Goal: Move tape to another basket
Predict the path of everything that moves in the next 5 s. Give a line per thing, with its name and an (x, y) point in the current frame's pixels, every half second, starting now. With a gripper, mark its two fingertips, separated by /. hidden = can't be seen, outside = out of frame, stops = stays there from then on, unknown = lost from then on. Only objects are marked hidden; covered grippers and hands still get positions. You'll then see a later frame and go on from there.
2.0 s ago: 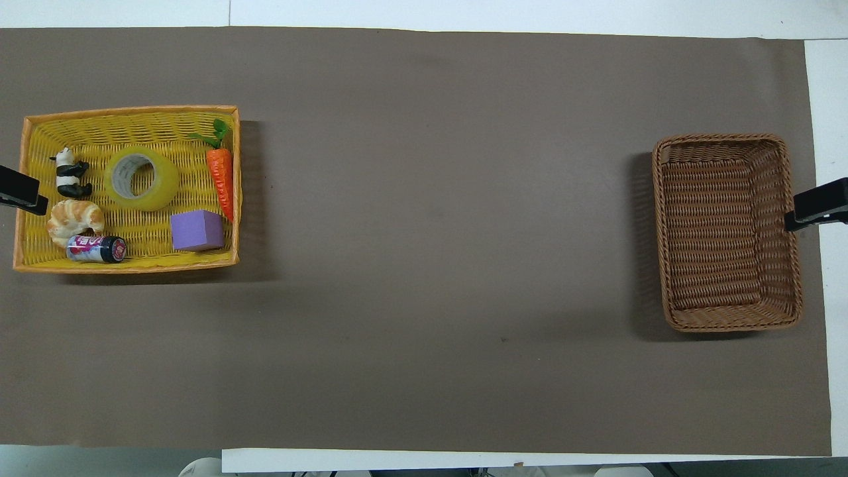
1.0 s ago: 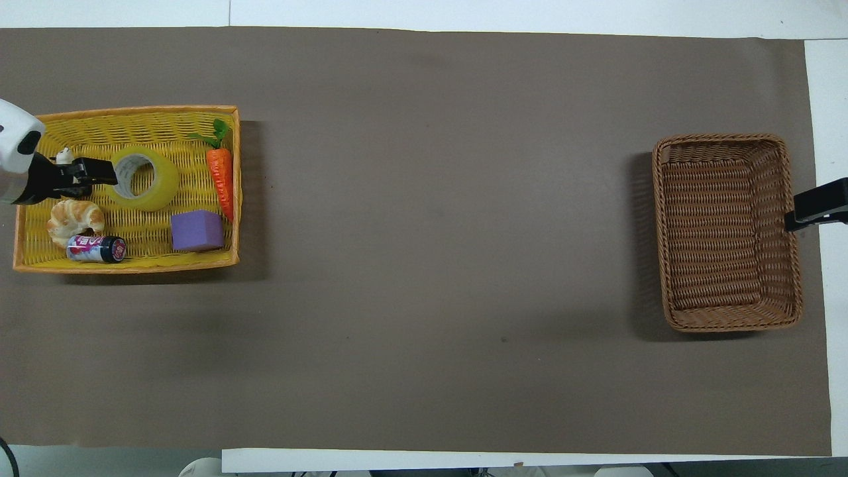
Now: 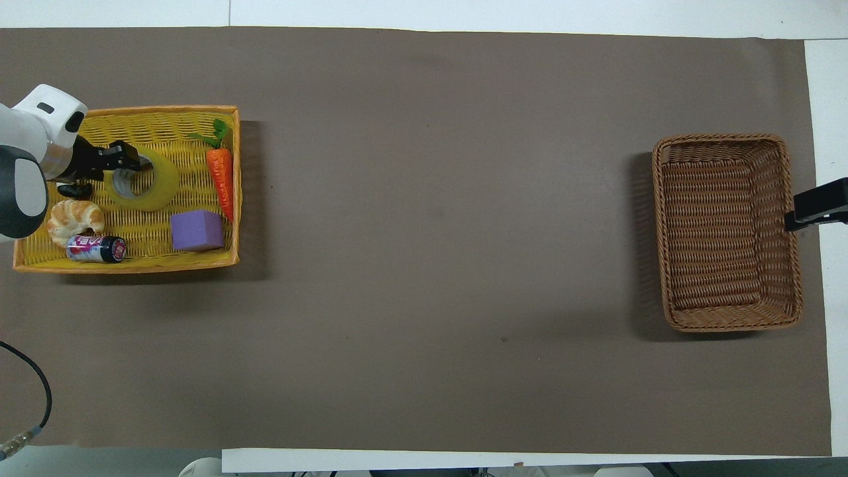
yellow tape roll: (142, 179) (142, 179) (142, 179) (159, 168) (256, 169) (356, 191) (399, 203) (395, 201) stops
robot's left gripper: (135, 166)/(101, 175) (139, 181)/(110, 189) (131, 191)/(120, 193) (129, 167)/(118, 170) (286, 187)/(274, 191) (368, 207)/(356, 210) (378, 213)/(366, 217) stops
robot's right gripper: outside/(792, 224) outside/(792, 224) outside/(792, 224) outside/(792, 224) outside/(792, 224) outside/(790, 231) (728, 201)/(683, 198) (542, 170)/(525, 145) (457, 188)/(441, 160) (438, 203)/(422, 174) (424, 210)/(406, 182)

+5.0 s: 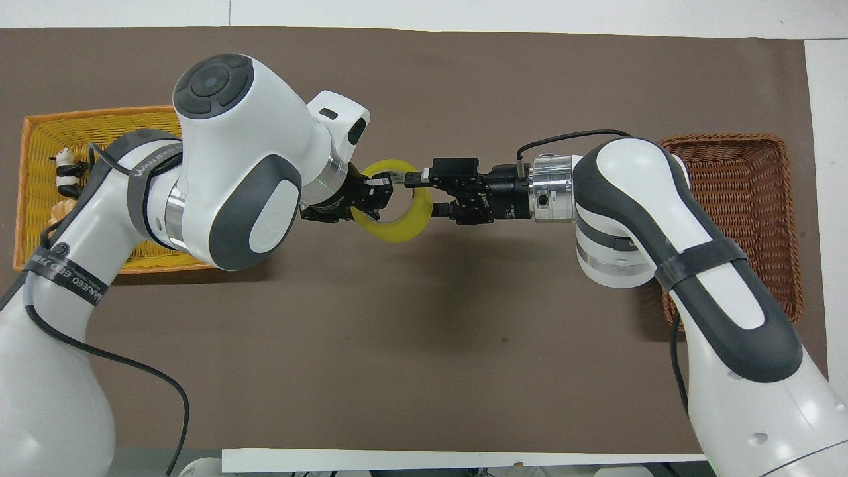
yellow tape roll: (392, 200) (392, 201) (391, 201) (391, 201) (405, 199) (579, 188) (714, 209) (729, 228) (712, 233) stops
robot's left gripper: (373, 213)/(361, 217) (373, 213)/(361, 217) (372, 214)/(360, 218) (373, 214)/(360, 218) (319, 180)/(267, 205) (111, 159)/(58, 193) (25, 160)/outside (22, 156)/outside (42, 173)/outside (36, 173)/outside (35, 173)/outside
robot's right gripper: (424, 210)/(406, 182) (421, 209)/(405, 185) (414, 205)/(403, 189) (414, 205)/(403, 189) (422, 204)/(411, 188) (587, 178)/(581, 164) (768, 219)/(768, 210) (742, 234)/(741, 230) (729, 238)/(727, 235) (738, 233)/(730, 233) (795, 198)/(762, 216)

